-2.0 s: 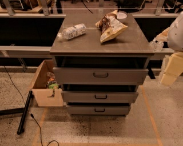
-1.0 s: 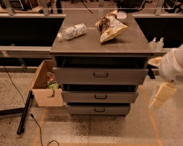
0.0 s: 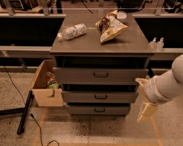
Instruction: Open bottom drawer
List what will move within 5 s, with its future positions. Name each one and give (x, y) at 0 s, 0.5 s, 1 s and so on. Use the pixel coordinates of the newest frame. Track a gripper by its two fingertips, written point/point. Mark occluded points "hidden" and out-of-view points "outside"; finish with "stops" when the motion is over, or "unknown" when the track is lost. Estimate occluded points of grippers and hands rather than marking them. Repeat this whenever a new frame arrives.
robot gripper: (136, 80)/(140, 122) (133, 84)/(138, 124) (129, 93)/(135, 125) (128, 96)/(134, 125) (130, 103)/(136, 131) (129, 105)/(135, 133) (126, 110)/(132, 136) (121, 113)/(128, 137) (118, 112)/(125, 135) (118, 109)/(124, 132) (118, 107)/(125, 130)

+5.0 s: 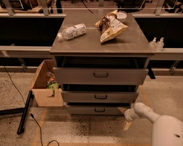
gray bottom drawer: (99, 109) (99, 109) (99, 109) (99, 109) (99, 109) (99, 111) (99, 115) stops
robot gripper: (118, 107)/(125, 130) (118, 107)/(124, 129) (116, 104)/(121, 126) (115, 103)/(119, 125) (115, 104)/(117, 122) (116, 108)/(118, 120) (122, 117)/(122, 122) (124, 118)/(124, 122) (124, 118)/(124, 122) (122, 118)/(123, 122) (121, 116)/(122, 119)

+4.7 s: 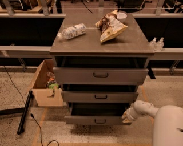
gray bottom drawer: (99, 114) (99, 114) (99, 114) (99, 114) (99, 114) (99, 114) (99, 114) (99, 115) (99, 119) (99, 123) (99, 125)
robot gripper: (122, 117)/(123, 122) (120, 115)/(121, 118) (119, 113)/(120, 115) (118, 112)/(119, 114) (117, 111)/(118, 113) (116, 111)/(116, 113) (115, 113)/(116, 115) (116, 115)/(117, 118) (118, 122)/(119, 125) (119, 130)/(120, 132) (122, 131)/(123, 133)

